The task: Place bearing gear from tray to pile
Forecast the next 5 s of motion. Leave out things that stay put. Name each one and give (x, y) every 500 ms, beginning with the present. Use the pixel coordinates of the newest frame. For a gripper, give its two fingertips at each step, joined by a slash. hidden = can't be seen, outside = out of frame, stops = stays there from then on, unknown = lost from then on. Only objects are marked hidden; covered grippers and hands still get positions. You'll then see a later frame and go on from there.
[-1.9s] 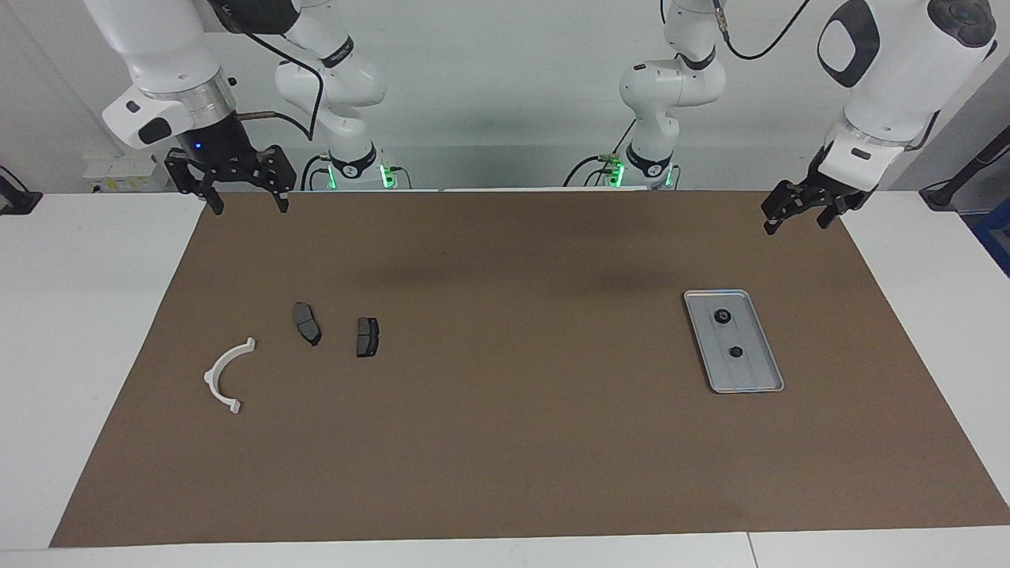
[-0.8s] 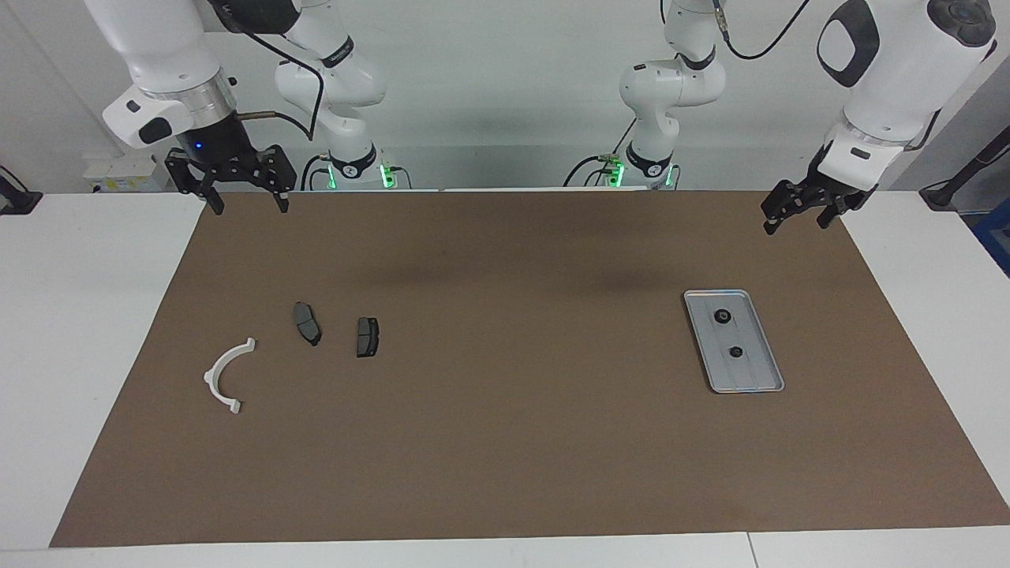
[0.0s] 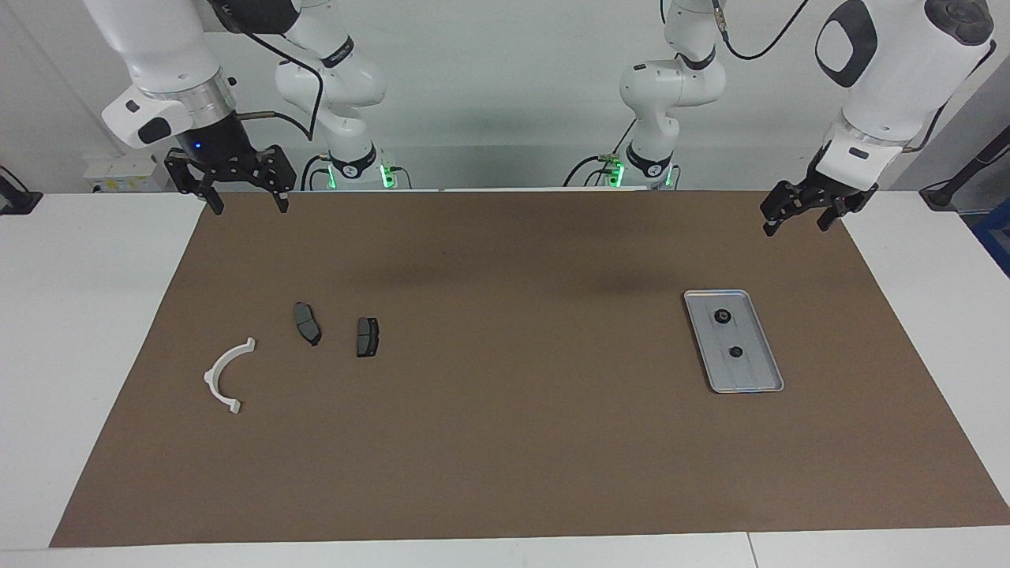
larger black bearing gear: (721, 316) (721, 316) (721, 316) (721, 316) (721, 316) (721, 316) (721, 316) (720, 318) (660, 316) (582, 325) (545, 334)
robot's left gripper: (775, 240)/(824, 233) (741, 274)/(785, 268) (726, 300)/(759, 295) (716, 312)/(748, 307) (712, 319)/(743, 313) (713, 320)/(740, 315) (714, 319)/(735, 316) (719, 322)/(732, 319) (651, 322)/(664, 316) (558, 320)/(572, 313) (542, 343)/(555, 337)

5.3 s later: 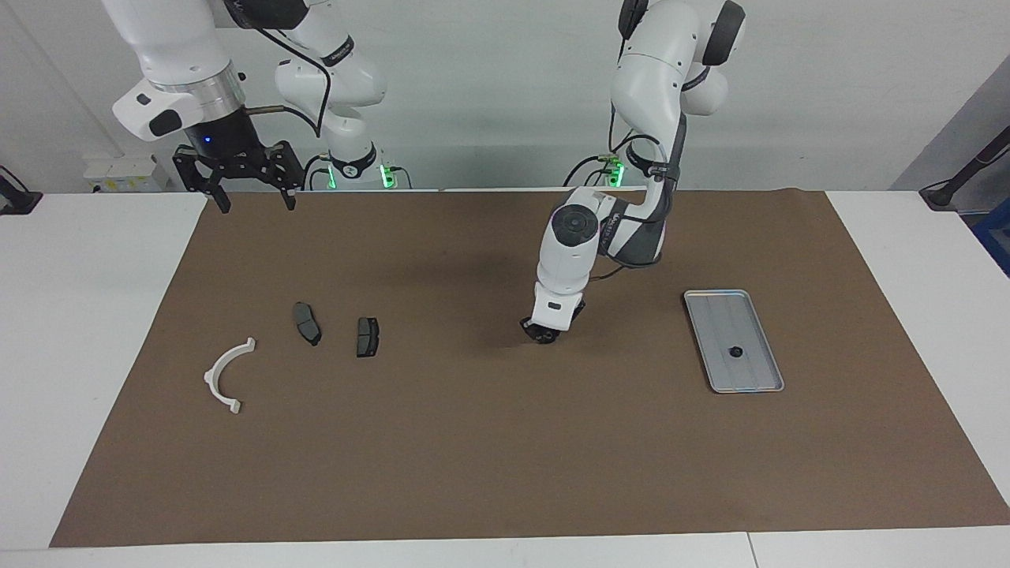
robot's left gripper: (541, 343)/(553, 336) (538, 343)/(556, 334) (583, 342)/(616, 319) (688, 333)/(727, 317) (737, 341)/(777, 332) stops
robot's right gripper: (229, 208)/(289, 205) (231, 207)/(291, 205) (253, 204)/(311, 205) (369, 222)/(420, 226) (467, 269)/(510, 281) (515, 297)/(554, 313) (525, 319)/(564, 336) (525, 324)/(562, 341) (529, 326)/(563, 341) (538, 331)/(562, 342) (544, 335)/(558, 341)

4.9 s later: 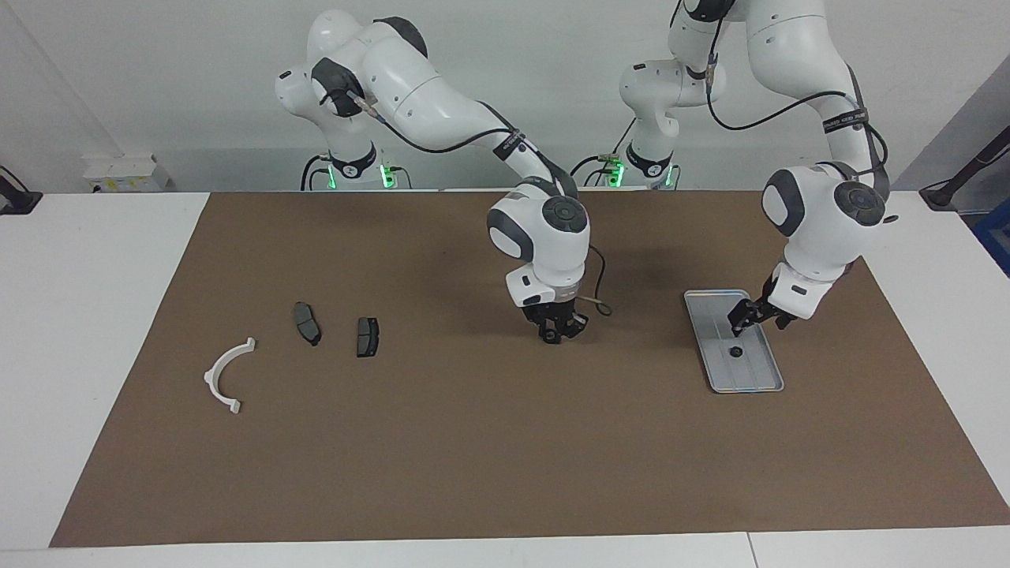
larger black bearing gear: (549, 336) (545, 336) (490, 318) (353, 310) (301, 358) (309, 382) (311, 395) stops
smaller black bearing gear: (735, 352) (735, 352) (735, 352) (735, 352) (735, 352) (733, 353) (718, 349) (690, 338) (568, 318) (533, 342) (532, 339)
robot's left gripper: (741, 334)/(782, 326) (738, 338)/(778, 330) (732, 354)/(761, 349) (729, 360)/(757, 354) (724, 358)/(752, 351) (729, 357)/(746, 352) (735, 354)/(744, 352) (709, 341)/(718, 337) (568, 321)/(577, 316) (534, 349)/(543, 344) (528, 348)/(537, 343)
robot's right gripper: (543, 335)/(559, 341) (538, 335)/(552, 341) (481, 317)/(498, 322) (341, 306)/(362, 306) (283, 358)/(303, 355) (304, 382)/(322, 380) (303, 401)/(320, 398) (304, 402)/(326, 399) (294, 356)/(345, 352) (364, 302)/(415, 306) (363, 303)/(413, 306)

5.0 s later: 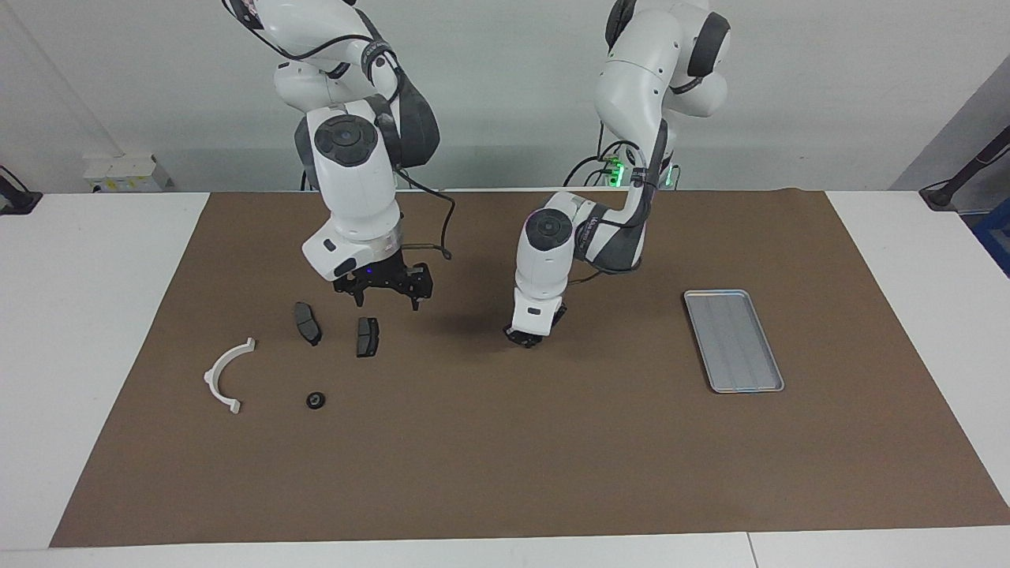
smaller black bearing gear: (532, 339) (532, 339) (532, 339) (532, 339) (532, 339) (532, 339) (532, 339) (528, 340) (487, 344) (339, 357) (267, 379)
robot's left gripper: (528, 348)/(537, 343) (569, 351)/(596, 331) (726, 273)/(765, 252) (761, 240)/(804, 226) (753, 241)/(797, 227) (753, 239)/(797, 226) (754, 231)/(800, 219) stops
robot's right gripper: (363, 303)/(413, 306) (366, 301)/(416, 305) (461, 280)/(505, 293) (513, 305)/(553, 321) (513, 328)/(552, 345) (513, 333)/(551, 350) (514, 334)/(546, 348) (528, 339)/(538, 343) (480, 340)/(491, 344) (297, 343)/(312, 342) (263, 387)/(277, 385)

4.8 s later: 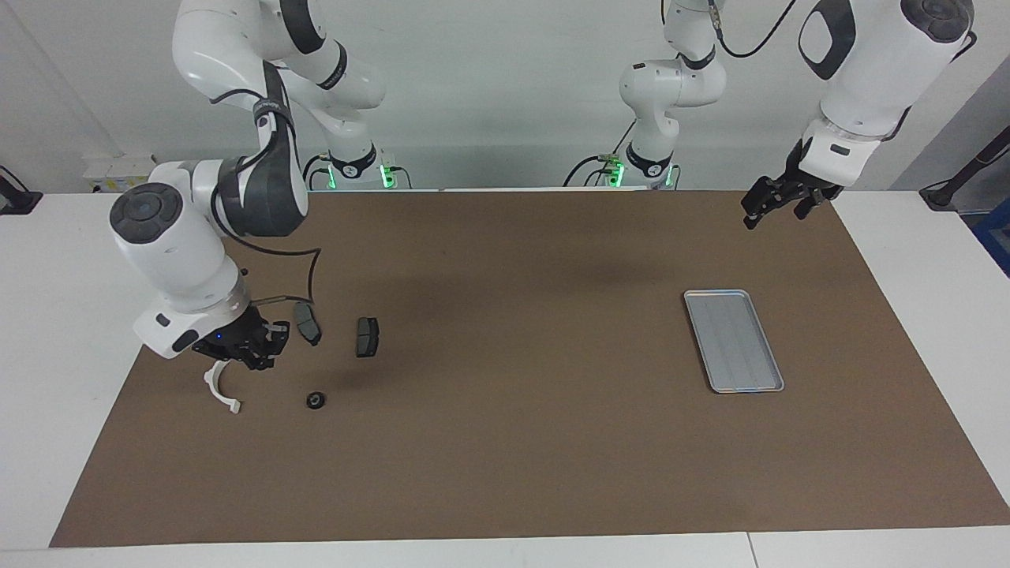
smaller black bearing gear: (262, 364) (272, 394) (279, 417) stops
robot's right gripper: (255, 365)/(270, 363) (270, 405)/(282, 403) (273, 420)/(285, 418) (265, 421)/(292, 417) (236, 386)/(291, 379) (234, 305)/(296, 298) (263, 256)/(325, 247) (221, 236)/(282, 231) (213, 234)/(272, 230) (203, 208)/(265, 204) (203, 210)/(265, 205)

